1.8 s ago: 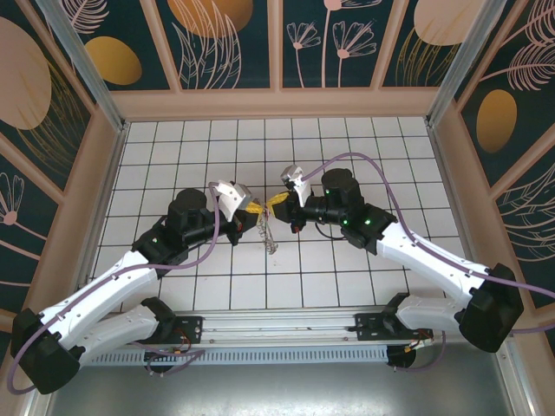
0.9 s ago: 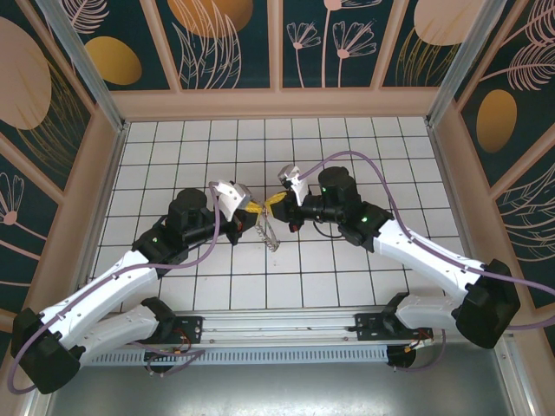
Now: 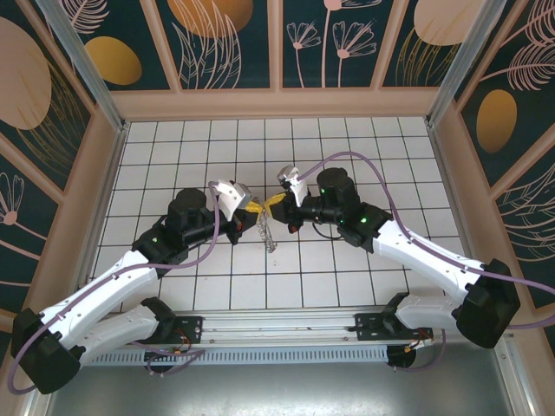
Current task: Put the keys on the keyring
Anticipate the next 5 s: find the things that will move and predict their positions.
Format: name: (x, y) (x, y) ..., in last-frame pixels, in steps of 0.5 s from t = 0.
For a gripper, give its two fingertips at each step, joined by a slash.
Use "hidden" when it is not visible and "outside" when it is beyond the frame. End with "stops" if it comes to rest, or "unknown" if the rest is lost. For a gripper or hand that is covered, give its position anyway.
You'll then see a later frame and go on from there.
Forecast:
large metal ring with small keyrings: (265, 226) (266, 225) (268, 223) (265, 223) (264, 225) (274, 239) (271, 239) (259, 242) (258, 241) (261, 237) (267, 233)
key with red tag: (266, 211) (268, 211) (268, 211) (267, 215) (265, 218) (274, 227) (272, 231) (268, 231) (270, 231) (273, 227) (274, 225)
robot's left gripper: (262, 209)/(262, 209) (262, 209)/(262, 209) (261, 209)/(261, 209) (259, 208)/(259, 208) (260, 209)/(260, 210) (266, 217)/(266, 217) (268, 219)/(268, 220) (267, 219)/(267, 220) (266, 218)/(266, 218) (268, 209)/(269, 212) (267, 212)/(269, 218)
robot's right gripper: (267, 205)/(267, 204) (270, 201)/(270, 200) (269, 201)/(270, 201) (269, 205)/(269, 204) (278, 206)/(284, 197) (277, 221)/(280, 207) (271, 226)/(272, 215) (269, 226)/(270, 218) (270, 221)/(271, 221) (275, 212)/(275, 212) (274, 217)/(274, 216)

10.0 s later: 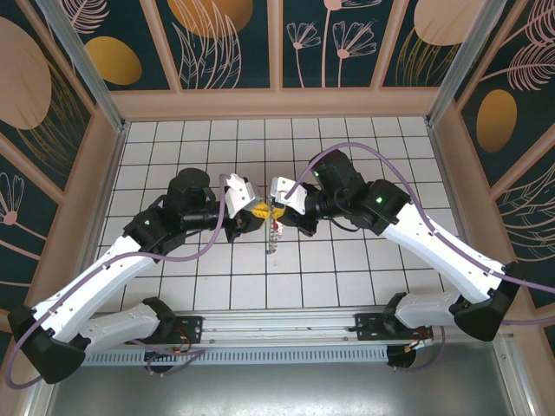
robot's right gripper: (275, 215)/(275, 215) (276, 215)/(276, 214) (275, 219)/(276, 213) (275, 216)/(275, 215) (276, 214)/(276, 213) (276, 215)/(276, 214) (275, 214)/(275, 214) (275, 217)/(275, 212) (276, 218)/(276, 212) (279, 221)/(280, 212) (284, 214)/(287, 201)

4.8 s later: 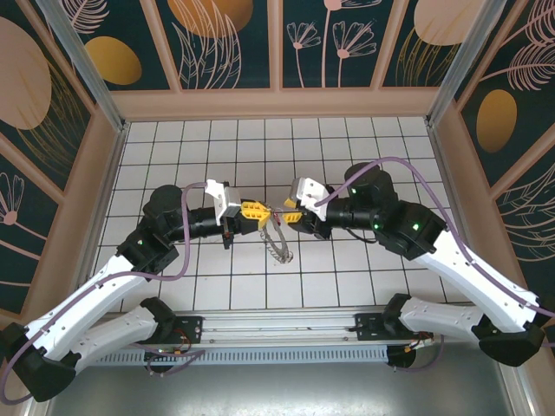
robot's right gripper: (284, 216)/(286, 205) (280, 217)/(283, 202) (282, 210)/(285, 196) (276, 214)/(278, 203) (279, 211)/(279, 211) (277, 212)/(277, 212) (277, 220)/(279, 210) (282, 218)/(285, 204) (275, 218)/(277, 207) (275, 216)/(275, 215) (281, 211)/(281, 210)

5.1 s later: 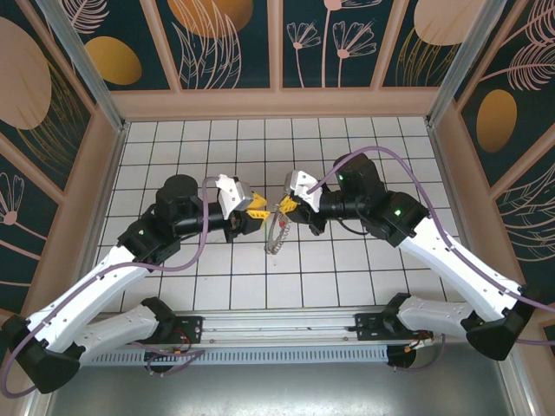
robot's left gripper: (266, 203)/(270, 213) (270, 203)/(274, 213) (276, 211)/(276, 213) (275, 213)/(275, 213) (277, 210)/(277, 210) (275, 208)/(275, 209) (274, 211)/(274, 211) (273, 214)/(273, 214) (274, 214)/(274, 214) (273, 208)/(274, 210) (273, 215)/(273, 215)
robot's right gripper: (281, 209)/(281, 208) (281, 214)/(281, 213) (279, 215)/(280, 214) (278, 218)/(279, 213) (278, 216)/(278, 213) (278, 213)/(278, 212) (277, 214)/(277, 214) (276, 220)/(276, 215) (276, 217)/(277, 215) (276, 211)/(277, 210) (277, 217)/(277, 216)

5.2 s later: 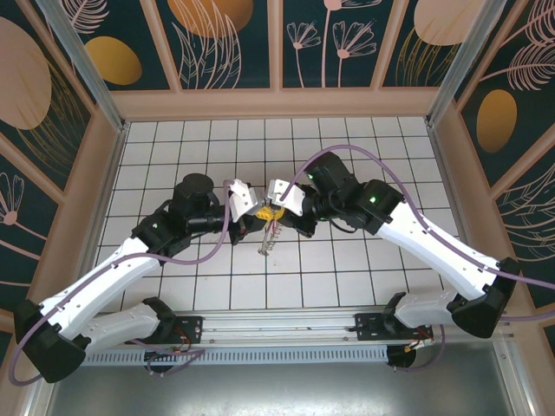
large metal ring with small keyrings: (271, 228) (273, 233) (275, 238) (273, 234) (272, 234) (272, 233) (274, 232) (274, 232) (276, 228) (280, 206) (277, 193)
key with red tag: (275, 225) (277, 226) (279, 226) (278, 224) (277, 224) (278, 220) (281, 209) (281, 206) (282, 203) (283, 186) (278, 173)
robot's left gripper: (272, 215)/(273, 216) (274, 214)/(274, 214) (273, 216)/(273, 217) (273, 215)/(273, 215) (273, 214)/(273, 214) (273, 213)/(273, 213) (272, 210)/(272, 210) (273, 212)/(273, 212) (274, 211)/(274, 211) (260, 202)/(268, 213) (238, 204)/(256, 215)
robot's right gripper: (276, 217)/(276, 216) (277, 217)/(279, 209) (277, 217)/(278, 209) (283, 226)/(285, 213) (277, 233)/(279, 216) (275, 224)/(276, 221) (283, 212)/(283, 211) (281, 206)/(281, 205) (280, 206)/(280, 204) (287, 187)/(287, 186) (278, 173)/(279, 172)

